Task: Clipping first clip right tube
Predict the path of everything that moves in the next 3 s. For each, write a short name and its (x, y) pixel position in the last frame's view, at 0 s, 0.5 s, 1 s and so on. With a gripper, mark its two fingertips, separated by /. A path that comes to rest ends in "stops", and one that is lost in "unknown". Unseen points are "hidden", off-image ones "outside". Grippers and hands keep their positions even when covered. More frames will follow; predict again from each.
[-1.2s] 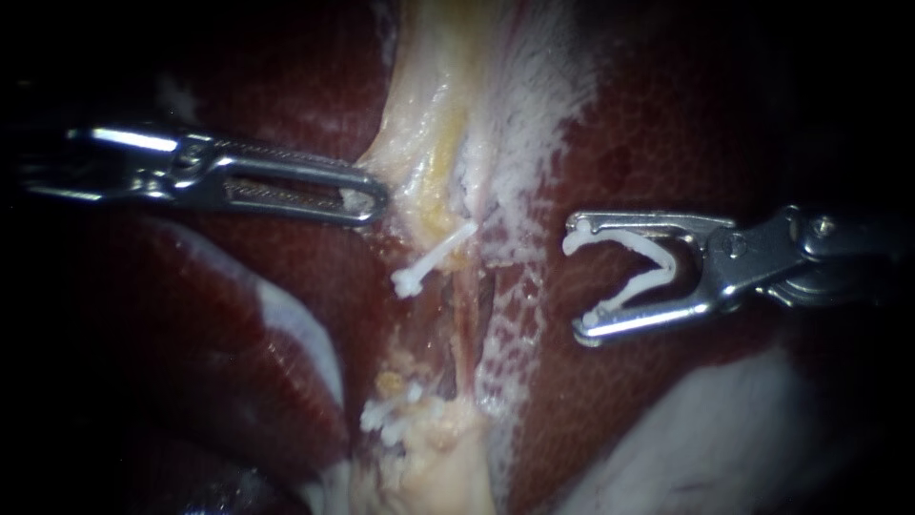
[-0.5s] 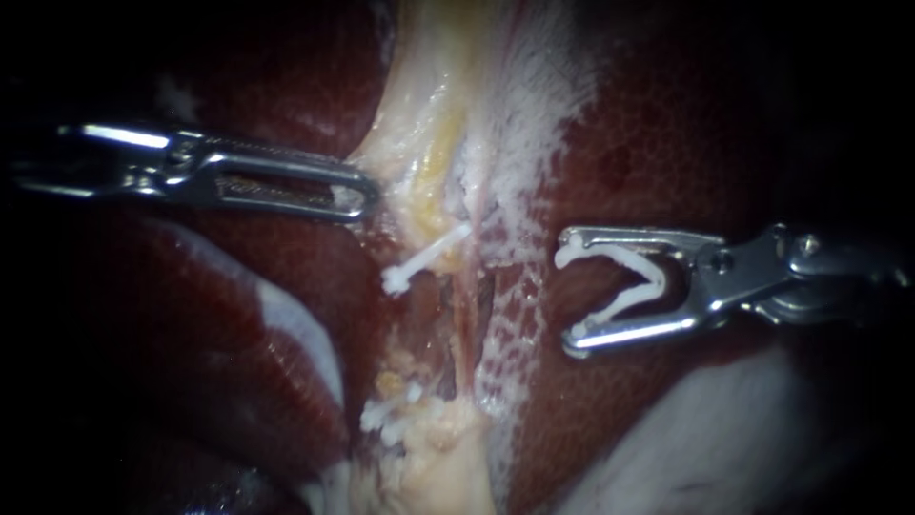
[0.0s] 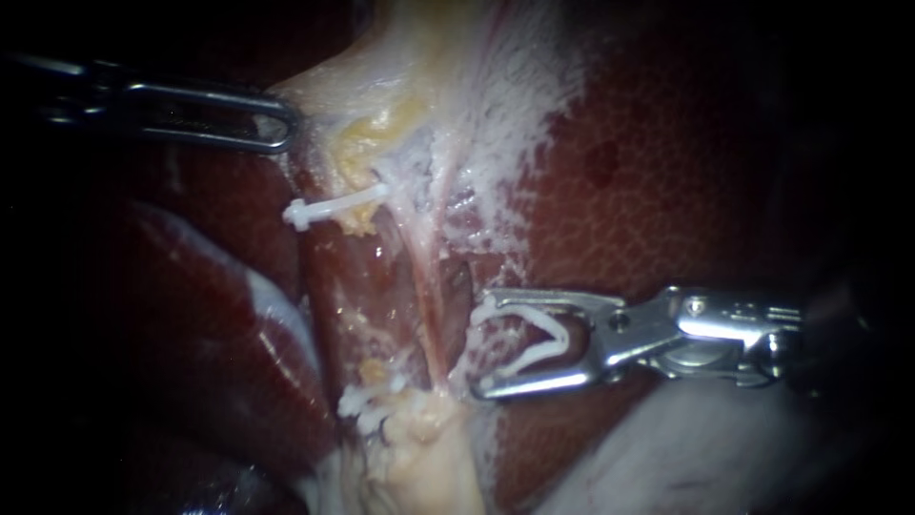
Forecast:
white surgical clip: (518, 345) (480, 346) (457, 358) (459, 369) (462, 396) (450, 406) (443, 389)
right gripper: (479, 298)/(475, 391) (439, 306)/(435, 393) (415, 320)/(413, 403) (414, 334)/(416, 420) (412, 368)/(417, 443) (401, 387)/(403, 452) (395, 389)/(400, 418)

